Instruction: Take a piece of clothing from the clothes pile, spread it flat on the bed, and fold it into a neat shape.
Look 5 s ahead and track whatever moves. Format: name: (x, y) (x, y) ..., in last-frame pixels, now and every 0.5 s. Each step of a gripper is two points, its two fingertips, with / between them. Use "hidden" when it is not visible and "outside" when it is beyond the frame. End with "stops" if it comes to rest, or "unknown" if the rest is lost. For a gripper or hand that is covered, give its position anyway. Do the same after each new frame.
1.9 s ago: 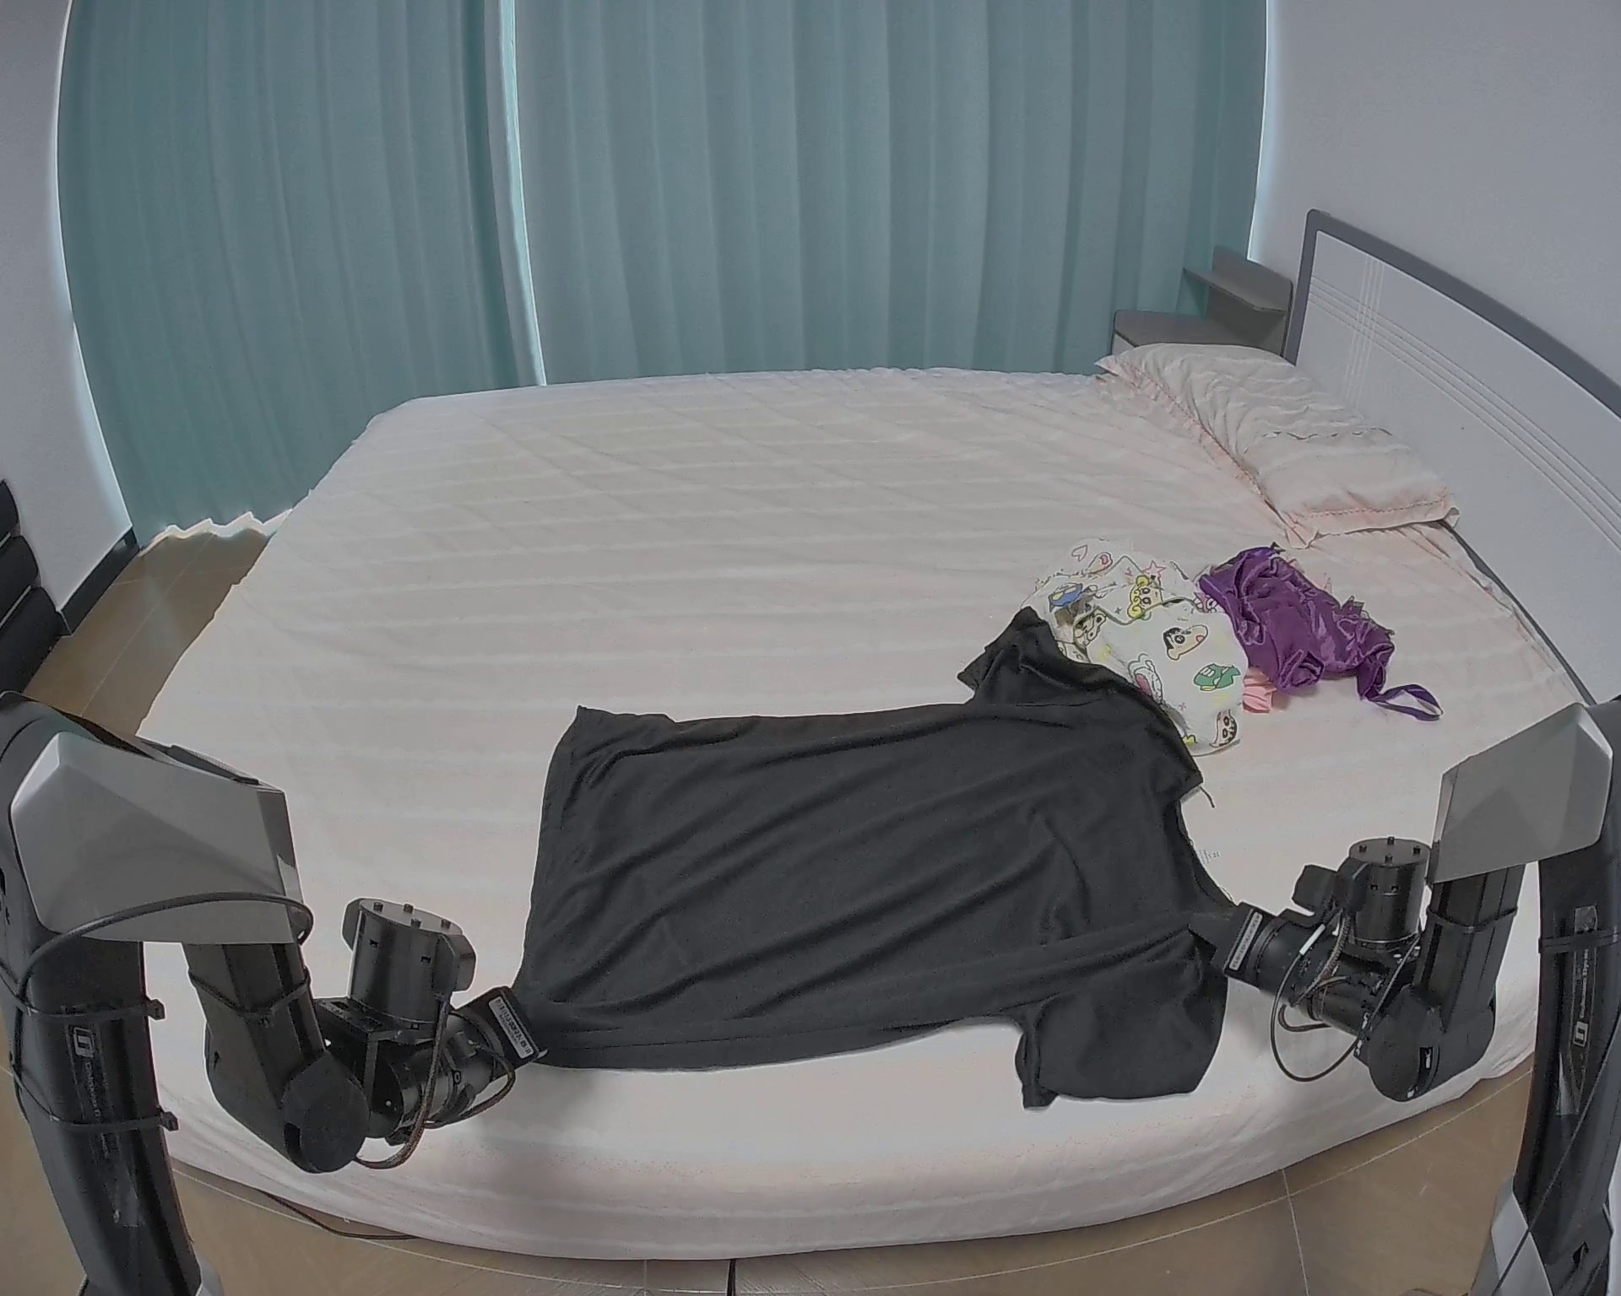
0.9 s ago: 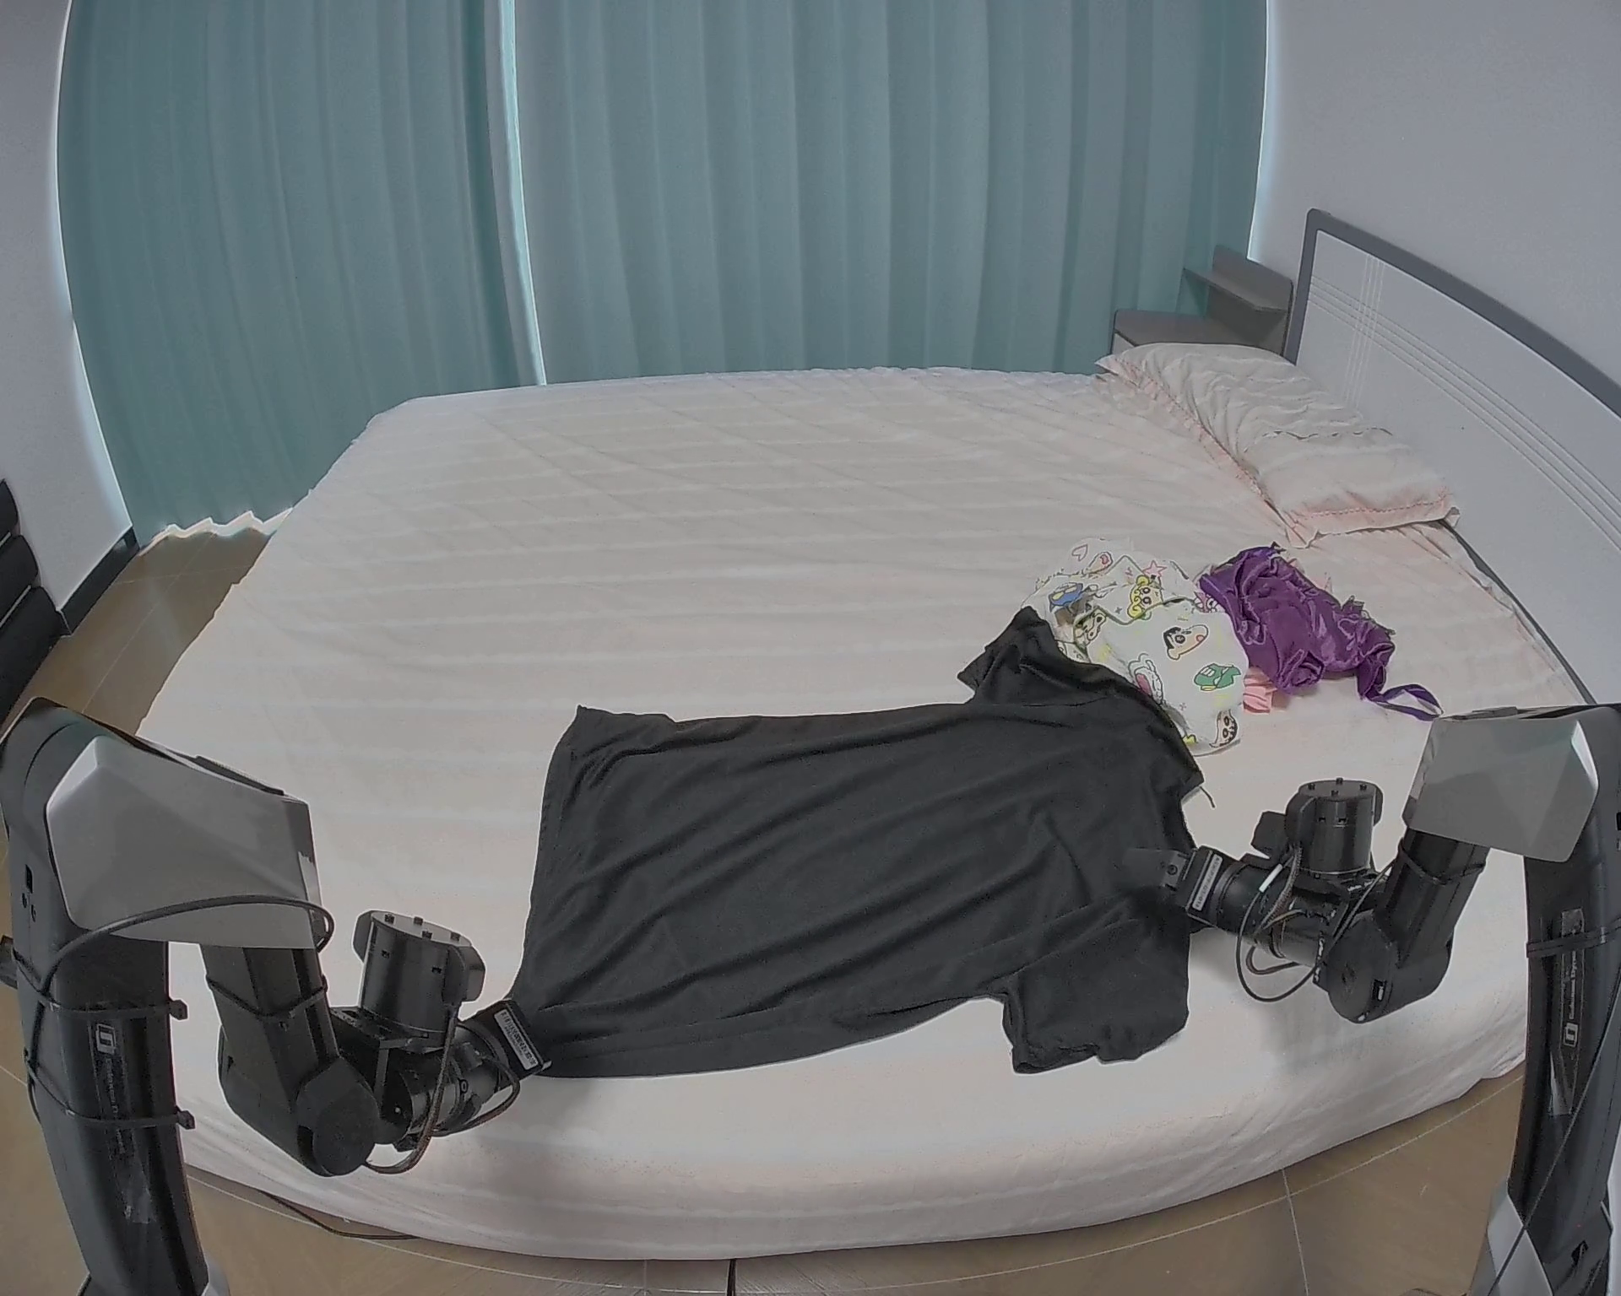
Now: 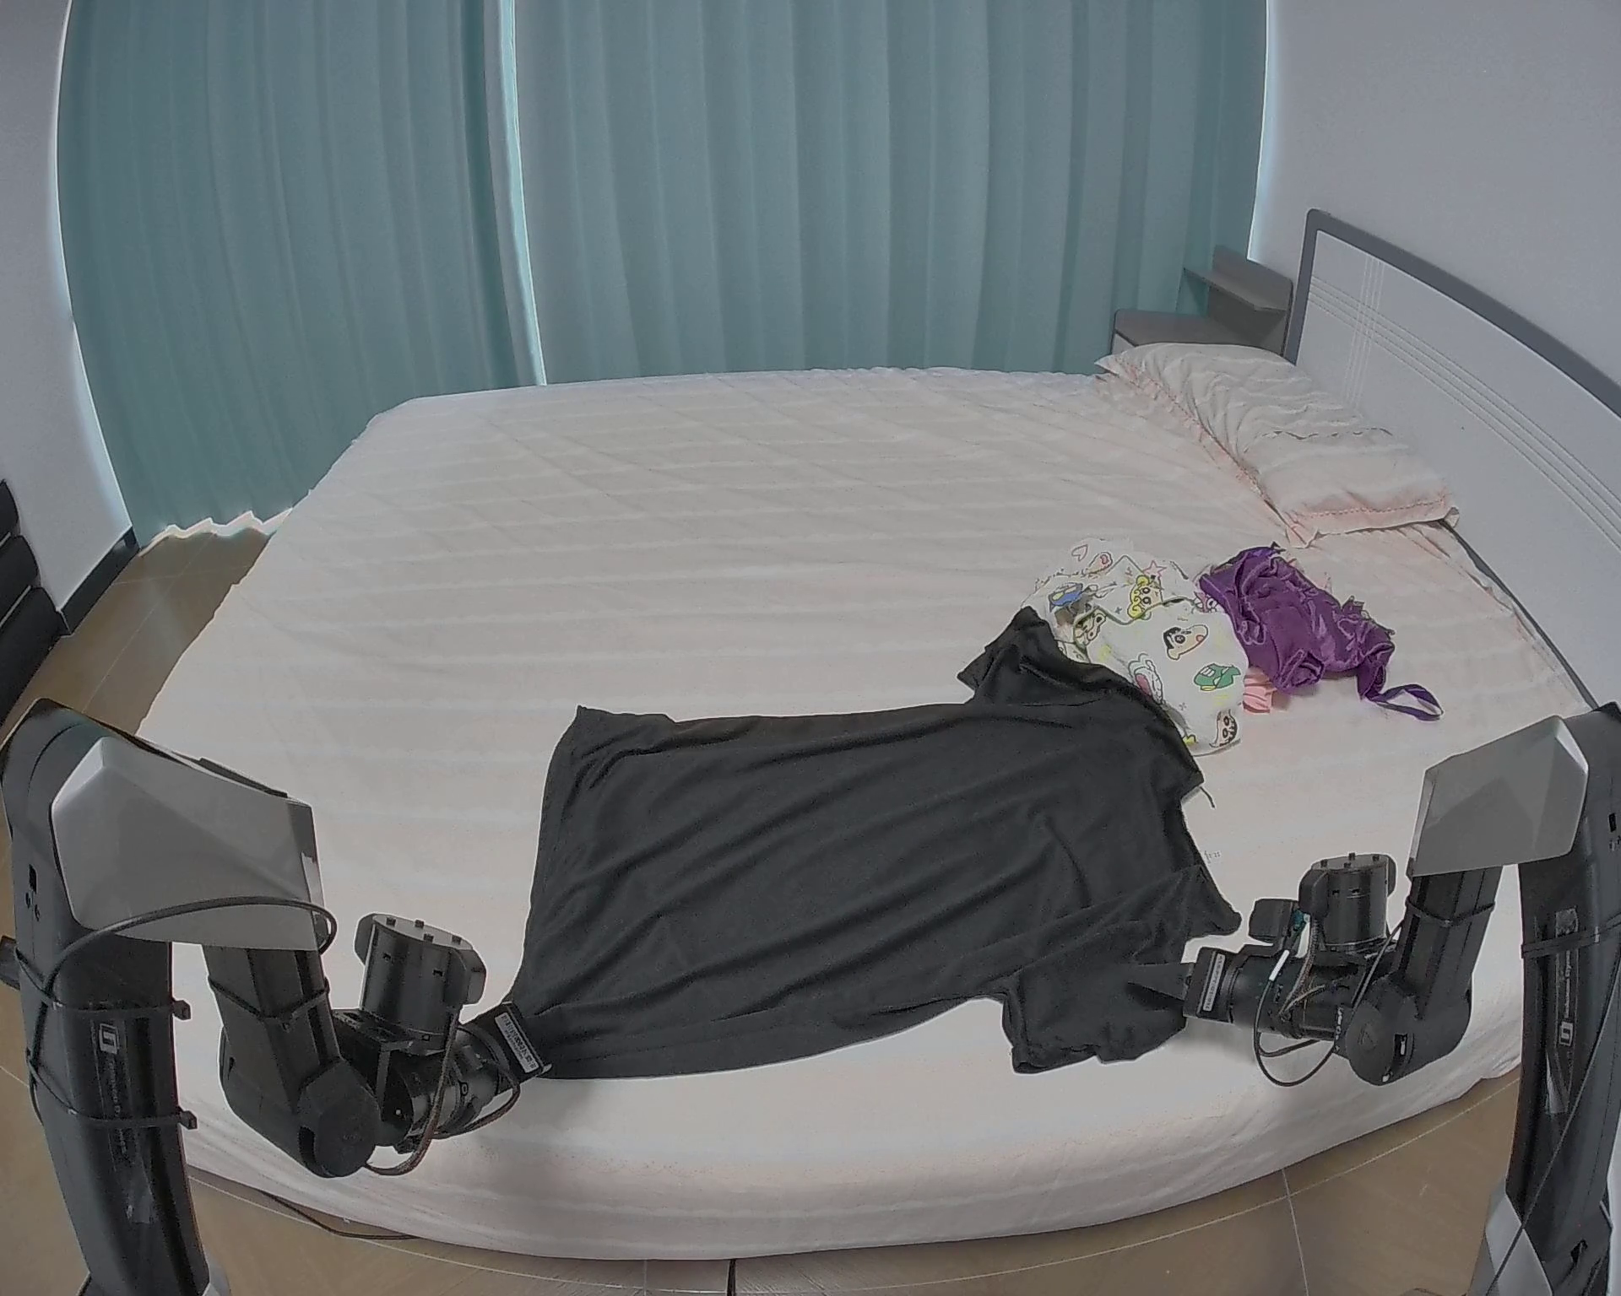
black t-shirt: (892, 866) (889, 863) (889, 863) (892, 863) (892, 863) (896, 876) (901, 888) (905, 900) stops
robot's left gripper: (513, 1049)/(518, 1047) (513, 1049)/(519, 1047) (513, 1049)/(519, 1047) (514, 1050)/(519, 1047) (514, 1051)/(520, 1048) (514, 1052)/(519, 1049) (496, 1083)/(502, 1082) (482, 1169)/(489, 1168) (518, 1099)/(525, 1097) (496, 1086)/(593, 1049) (544, 1094)/(558, 1090)
robot's right gripper: (1134, 969)/(1176, 979) (1156, 896)/(1160, 897) (1129, 894)/(1198, 914) (1166, 934)/(1231, 958) (1139, 977)/(1203, 995) (1181, 996)/(1185, 998) (1229, 1043)/(1234, 1044) (1260, 1110)/(1264, 1110) (1262, 1123)/(1266, 1123) stops

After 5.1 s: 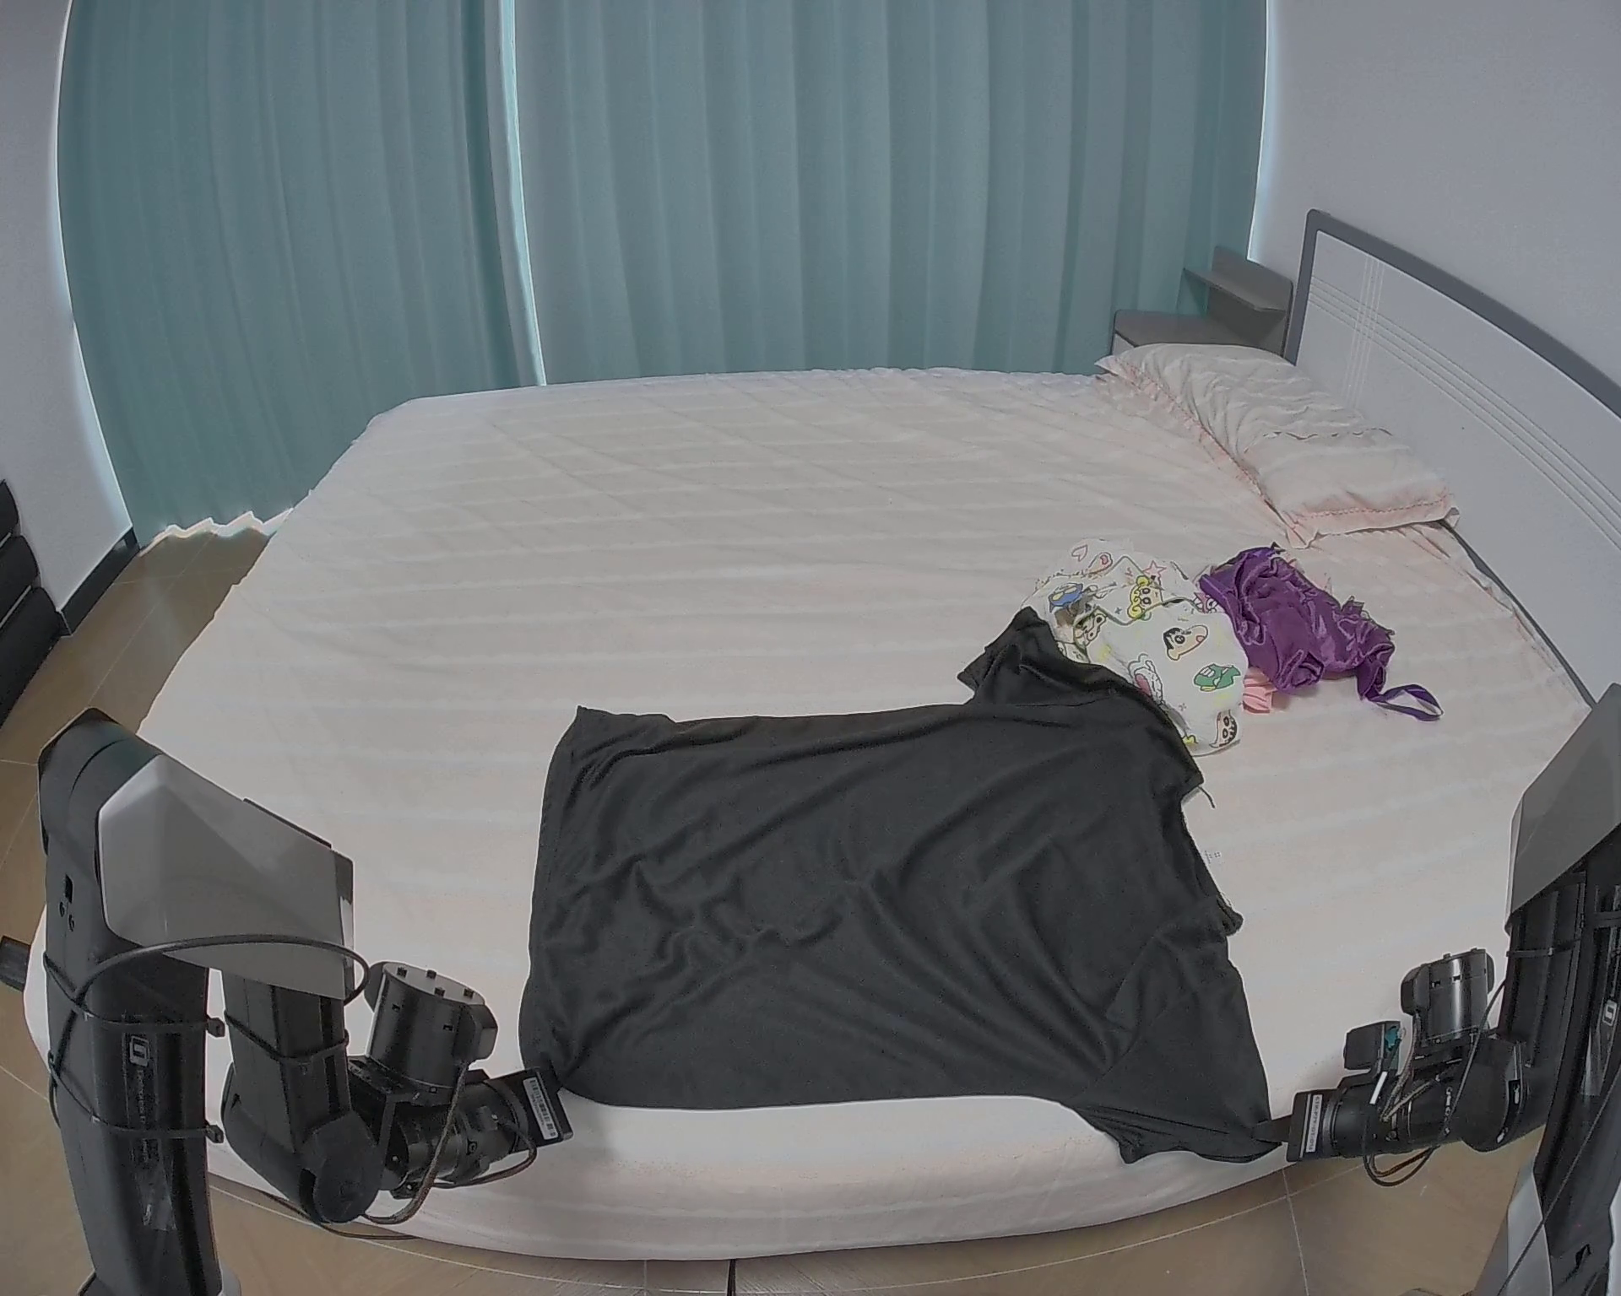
black t-shirt: (909, 904) (914, 916) (919, 916) (917, 916) (918, 929) (920, 956) (907, 968) (881, 978) (875, 1001) (869, 1024) (866, 1033)
robot's left gripper: (545, 1104)/(551, 1102) (508, 1169)/(514, 1168) (499, 1178)/(505, 1177) (456, 1136)/(567, 1121) (466, 1051)/(561, 1001) (470, 1034)/(559, 976) (477, 1031)/(563, 968) (477, 1028)/(563, 966) (470, 996)/(552, 931) (445, 900)/(523, 831) (477, 834)/(557, 779)
robot's right gripper: (1260, 1131)/(1264, 1130) (1271, 1148)/(1275, 1147) (1285, 1160)/(1289, 1158) (1255, 1115)/(1333, 1099) (1254, 908)/(1324, 928) (1238, 877)/(1302, 914) (1232, 887)/(1297, 923) (1225, 898)/(1291, 933) (1215, 913)/(1282, 946) (1208, 921)/(1275, 953) (1205, 924)/(1272, 955)

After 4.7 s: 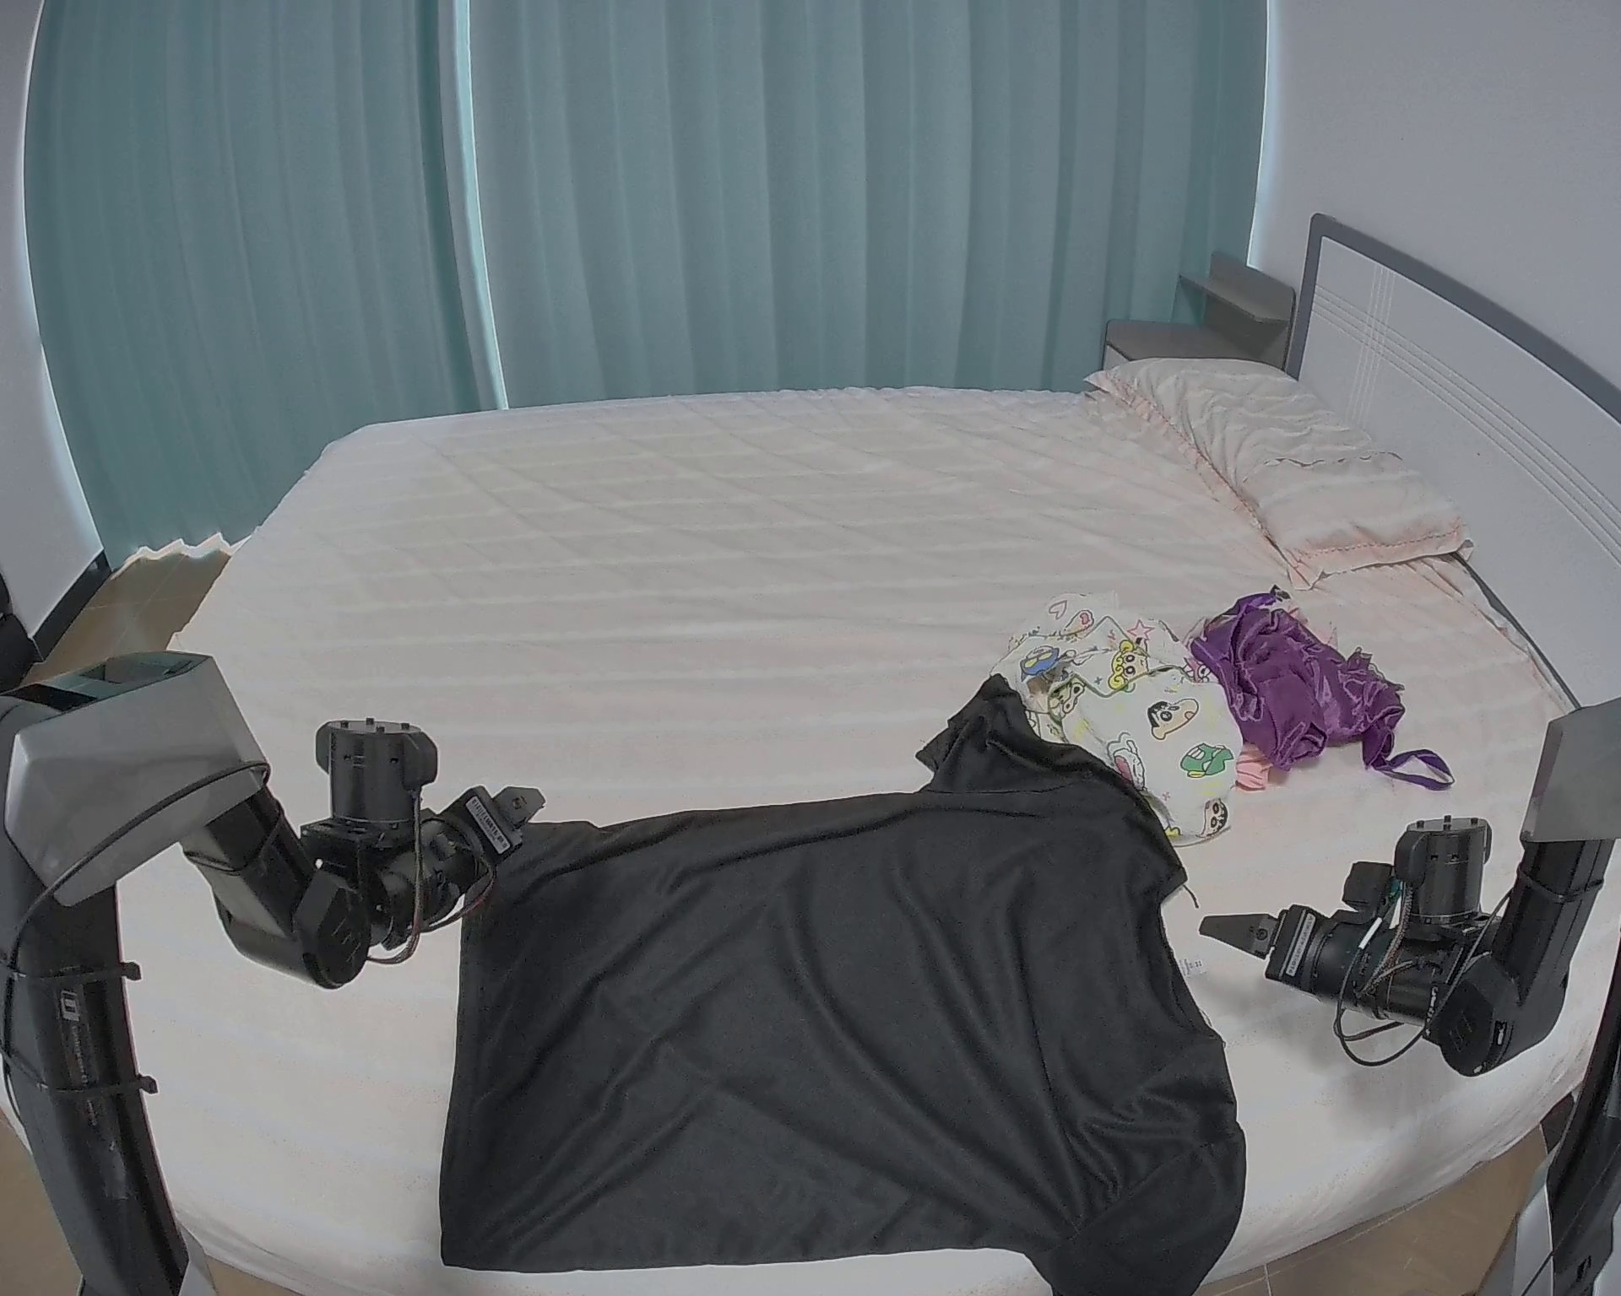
black t-shirt: (866, 1033) (866, 1033) (866, 1033) (857, 1025) (849, 1022) (848, 1023) (851, 987) (856, 926) (856, 903) (856, 888) (850, 890)
robot's left gripper: (454, 864)/(534, 801) (481, 836)/(563, 790) (487, 841)/(543, 812) (478, 790)/(482, 787) (456, 769)/(461, 766) (416, 793)/(490, 742) (425, 900)/(502, 838) (425, 1081)/(509, 1024) (443, 1069)/(529, 1016) (456, 1052)/(543, 1004) (493, 1068)/(498, 1065)
robot's right gripper: (1206, 922)/(1274, 953) (1204, 925)/(1272, 956) (1202, 929)/(1270, 960) (1202, 931)/(1270, 962) (1201, 929)/(1269, 959) (1201, 931)/(1269, 962) (1202, 917)/(1270, 947) (1206, 932)/(1272, 959) (1196, 958)/(1262, 987) (1198, 956)/(1264, 985) (1188, 973)/(1256, 999)

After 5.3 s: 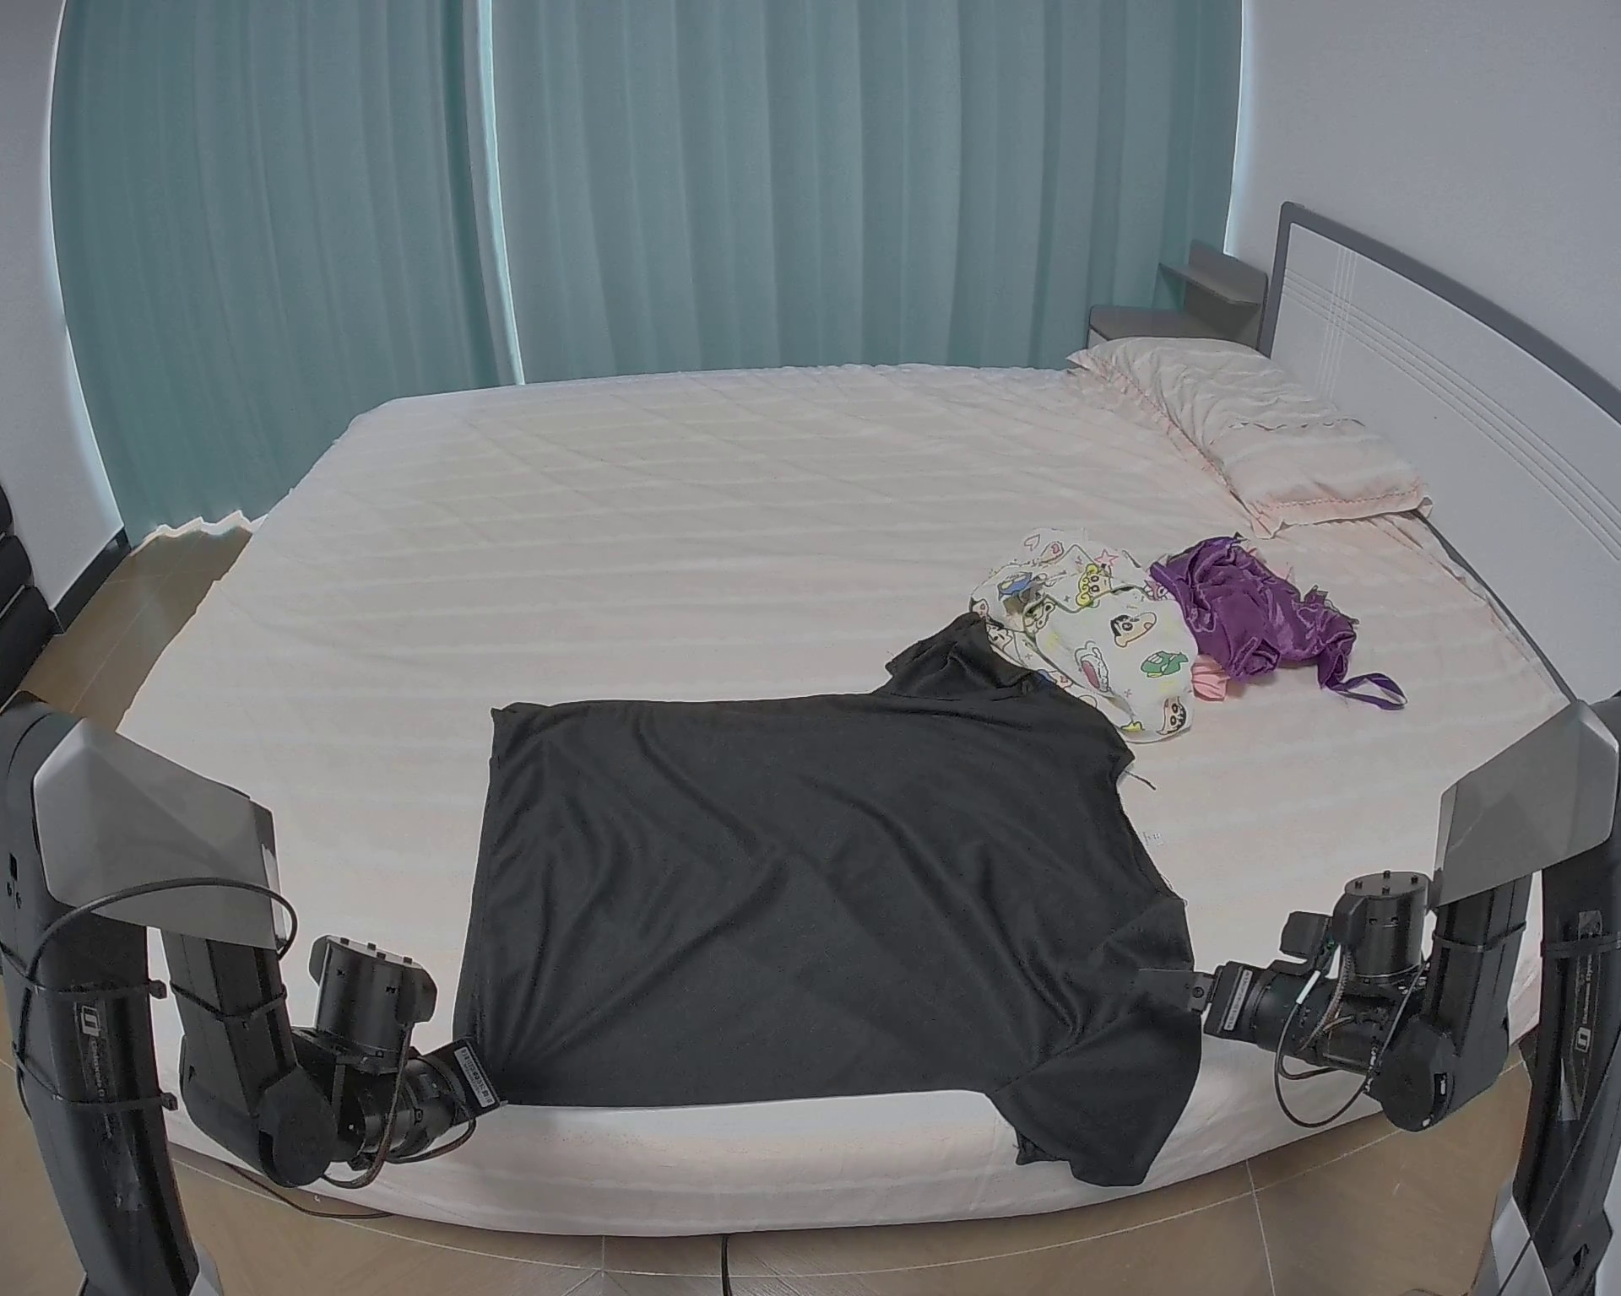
robot's right gripper: (1144, 973)/(1216, 990) (1128, 979)/(1172, 988) (1141, 895)/(1145, 896) (1077, 850)/(1157, 859) (1130, 905)/(1206, 918) (1130, 964)/(1145, 966) (1131, 902)/(1135, 902) (1129, 909)/(1204, 923) (1144, 993)/(1221, 1007) (1105, 1012)/(1183, 1026) (1129, 1034)/(1147, 1036)

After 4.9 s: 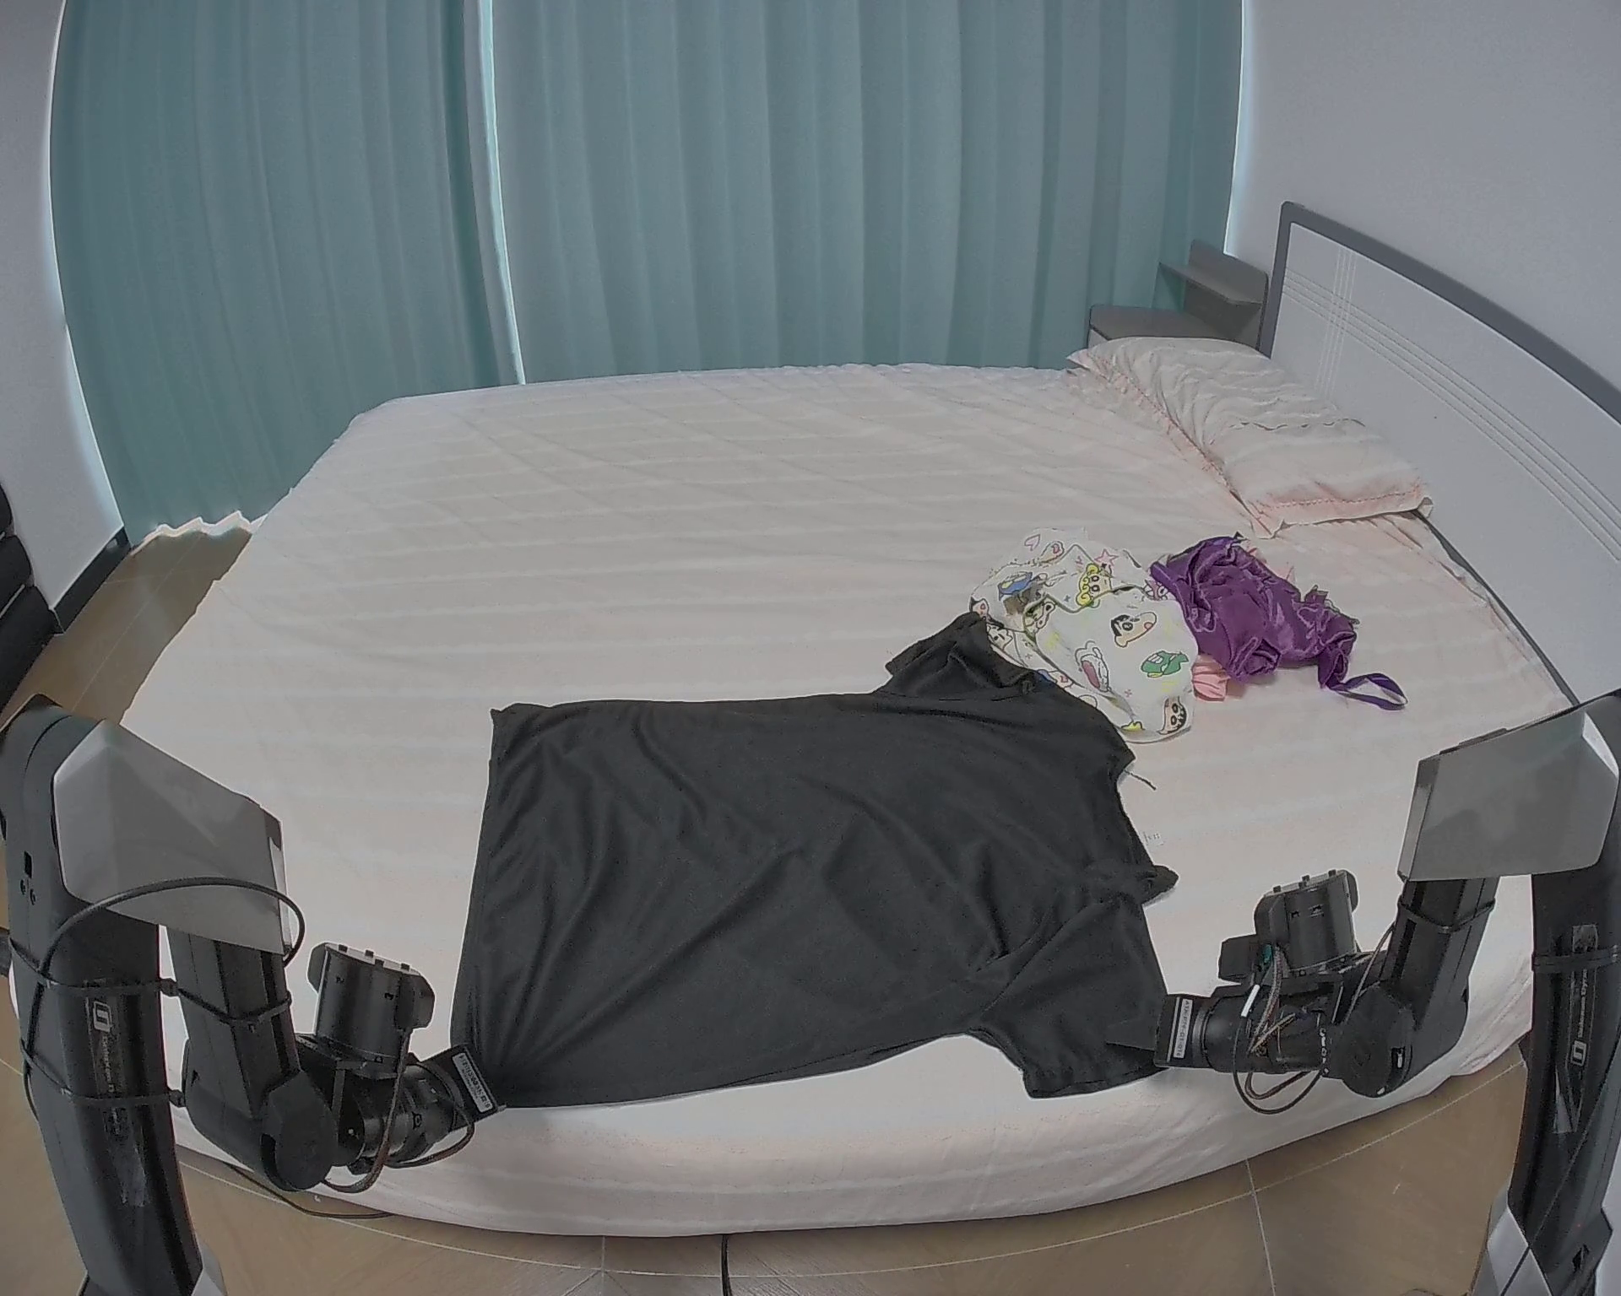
black t-shirt: (826, 876) (835, 887) (841, 902) (843, 923) (842, 944) (838, 962) (838, 953) (838, 940) (835, 926) stops
robot's left gripper: (471, 1094)/(477, 1091) (471, 1093)/(477, 1091) (461, 1086)/(467, 1083) (446, 1120)/(453, 1119) (453, 1146)/(460, 1145) (433, 1191)/(440, 1191) (435, 1198)/(443, 1199) (432, 1080)/(439, 1078) (435, 1036)/(441, 1034) (463, 996)/(468, 993) (467, 988)/(488, 975)
robot's right gripper: (1111, 1029)/(1160, 1035) (1164, 1057)/(1168, 1058) (1221, 1101)/(1226, 1101) (1239, 1145)/(1245, 1145) (1263, 1150)/(1268, 1150) (1271, 1170)/(1276, 1169) (1280, 1161)/(1285, 1160) (1275, 1003)/(1280, 1003) (1241, 917)/(1246, 917) (1213, 903)/(1218, 904) (1181, 901)/(1214, 910)

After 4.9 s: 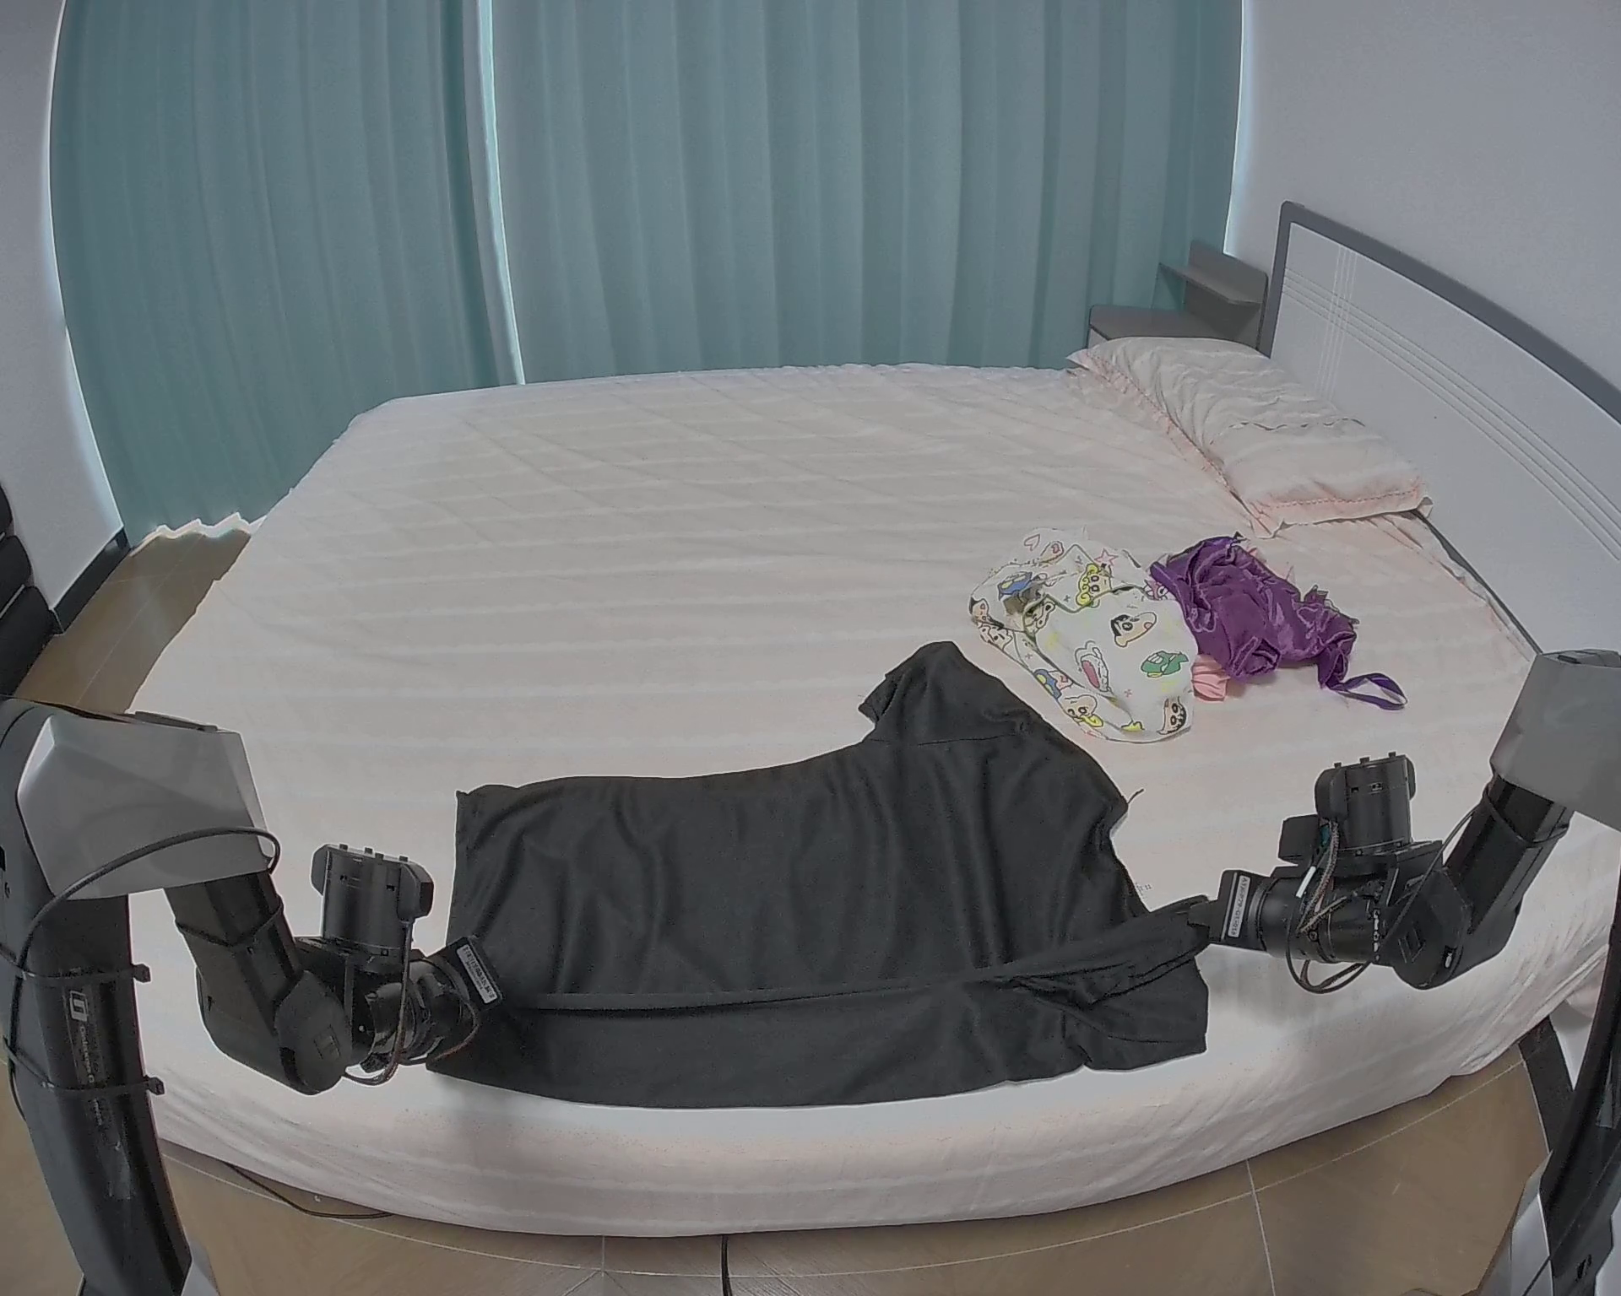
robot's left gripper: (474, 988)/(481, 984) (411, 1005)/(490, 949) (425, 1016)/(489, 946) stops
robot's right gripper: (1197, 909)/(1208, 912) (1145, 871)/(1216, 917) (1110, 858)/(1173, 930) (1090, 877)/(1158, 947) (1067, 909)/(1142, 975) (1063, 932)/(1132, 990) (1103, 954)/(1108, 957) (1110, 966)/(1115, 969) (1097, 985)/(1138, 1000) (1102, 985)/(1201, 1018) (1122, 974)/(1205, 1009)

